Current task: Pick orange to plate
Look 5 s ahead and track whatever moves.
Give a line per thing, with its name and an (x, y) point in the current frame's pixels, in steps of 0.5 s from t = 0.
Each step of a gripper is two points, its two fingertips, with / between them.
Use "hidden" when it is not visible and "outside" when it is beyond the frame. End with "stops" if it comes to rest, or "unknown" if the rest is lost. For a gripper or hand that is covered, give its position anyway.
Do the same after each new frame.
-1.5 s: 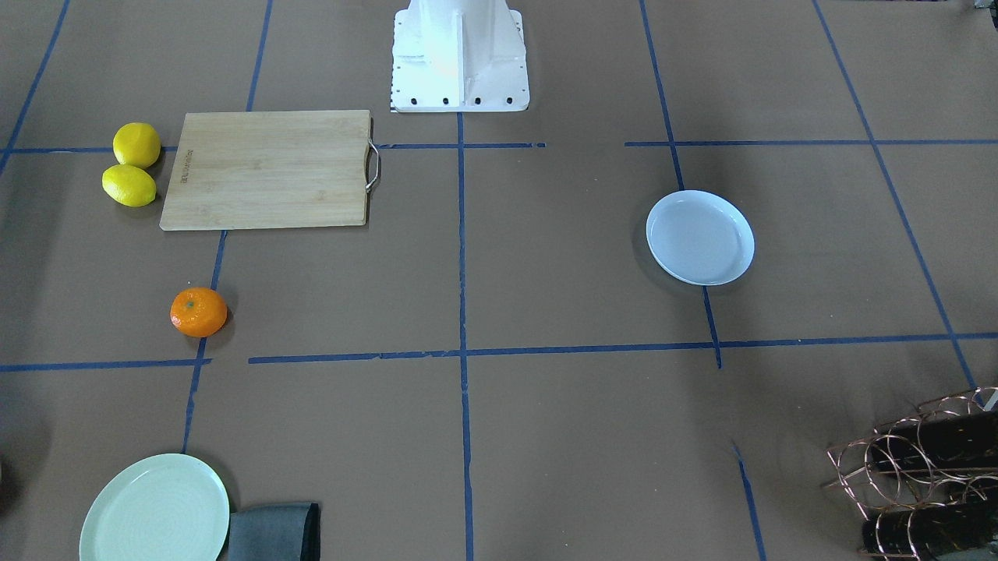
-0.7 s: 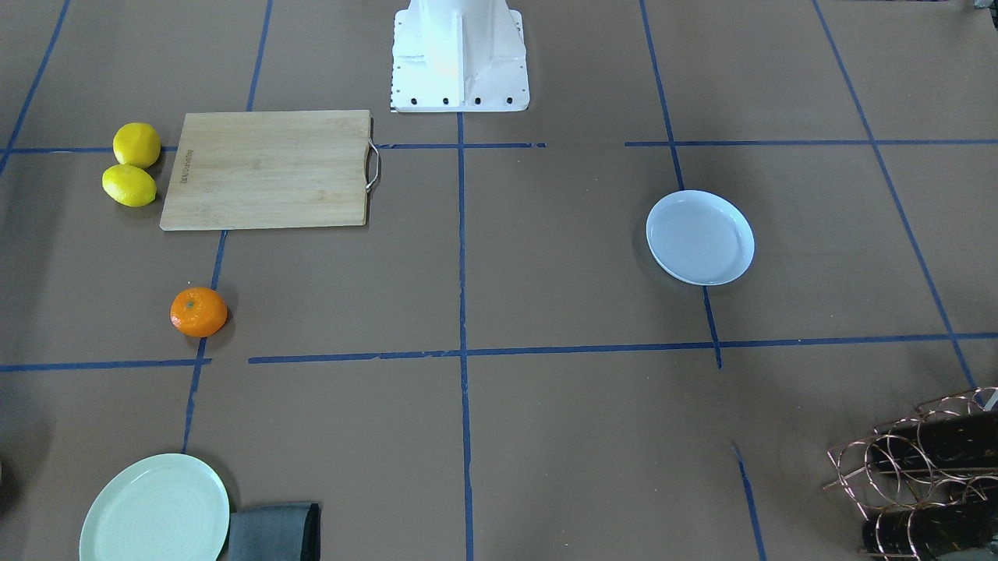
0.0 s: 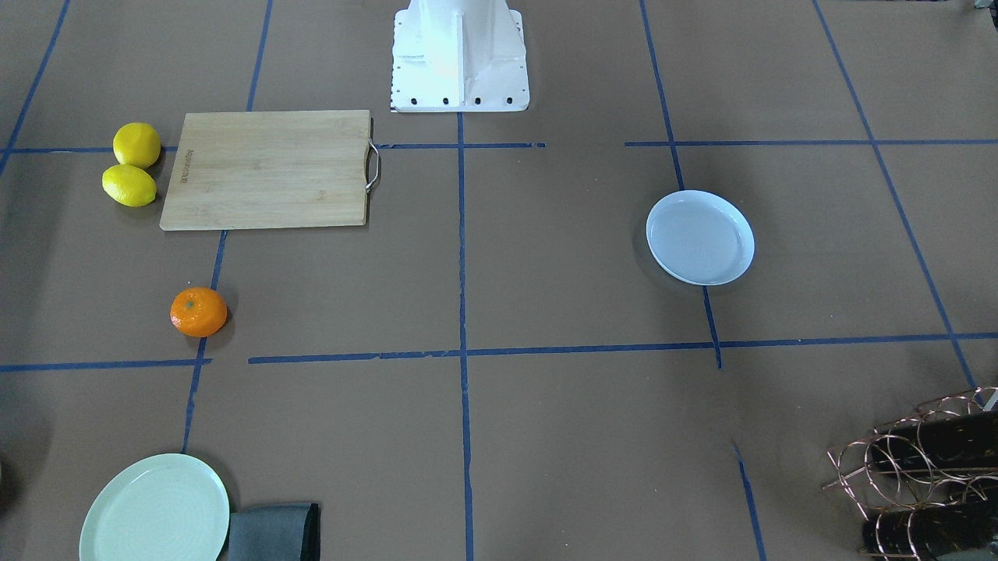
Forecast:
pale blue plate: (700, 237) (700, 237) (700, 237) (700, 237) (699, 237) (699, 237) (676, 248) (645, 264) (607, 278) (542, 289) (478, 299)
right gripper: outside outside outside (749, 224)/(781, 230) (747, 231)/(768, 237) (744, 239)/(755, 244) (724, 249)/(731, 254) (696, 260)/(703, 264) (660, 270)/(668, 274) (592, 278)/(609, 280) (525, 286)/(551, 286)

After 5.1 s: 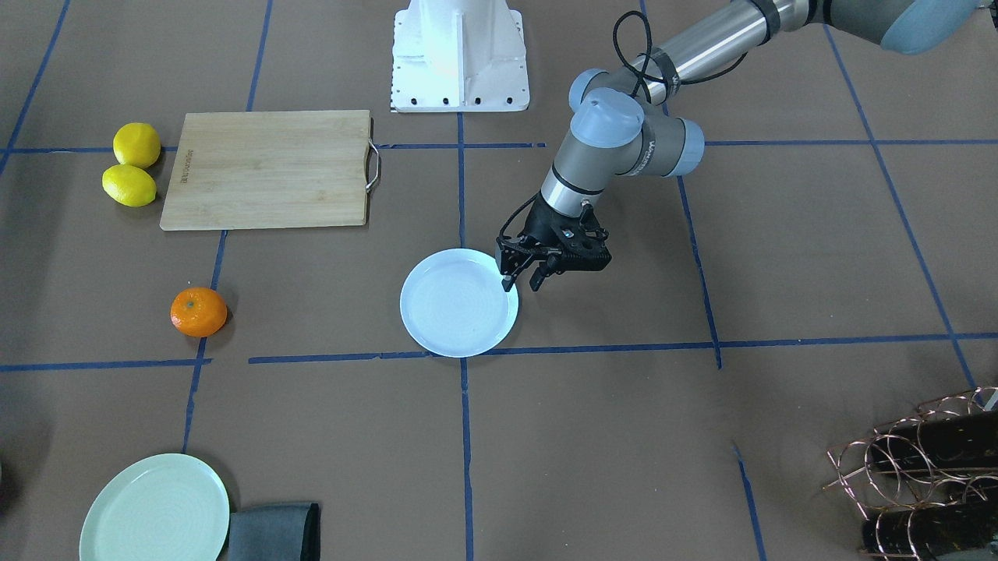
right gripper: (505, 288)/(533, 288) (668, 263)/(688, 262) (831, 238)/(844, 236) (959, 218)/(965, 215) outside outside outside outside outside outside outside
left gripper: outside outside outside outside (29, 281)/(10, 277) (109, 287)/(77, 287) (189, 292)/(145, 297) (224, 296)/(173, 303) (227, 300)/(175, 308) (230, 304)/(176, 312) (232, 308)/(178, 316)

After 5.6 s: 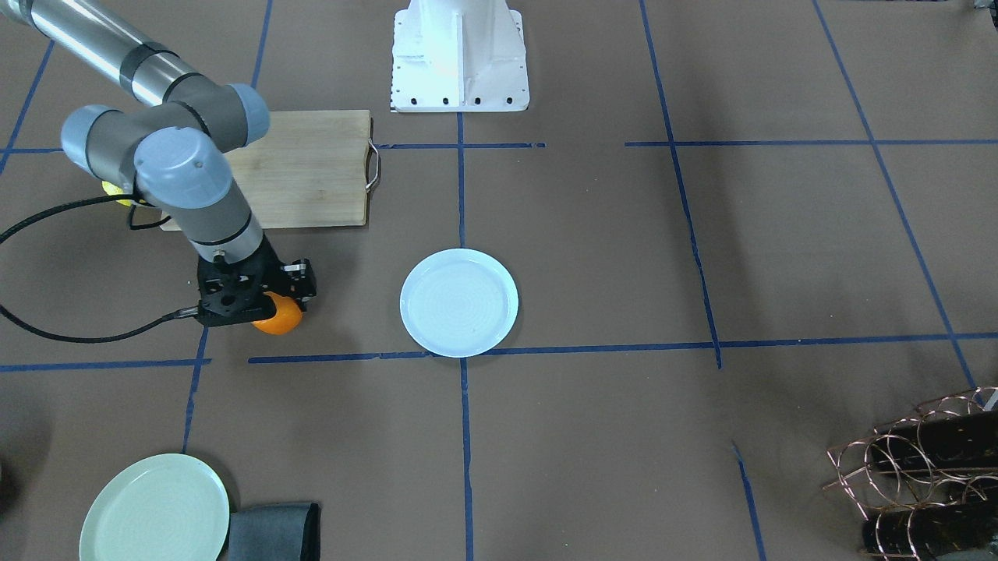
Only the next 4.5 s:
orange: (276, 310) (372, 301) (463, 293) (453, 302) (455, 311) stops
left gripper: (304, 307)/(251, 315) (399, 300)/(347, 304) (489, 293)/(437, 295) (484, 302)/(421, 303) (319, 321)/(250, 338) (190, 335)/(118, 365) outside outside outside outside

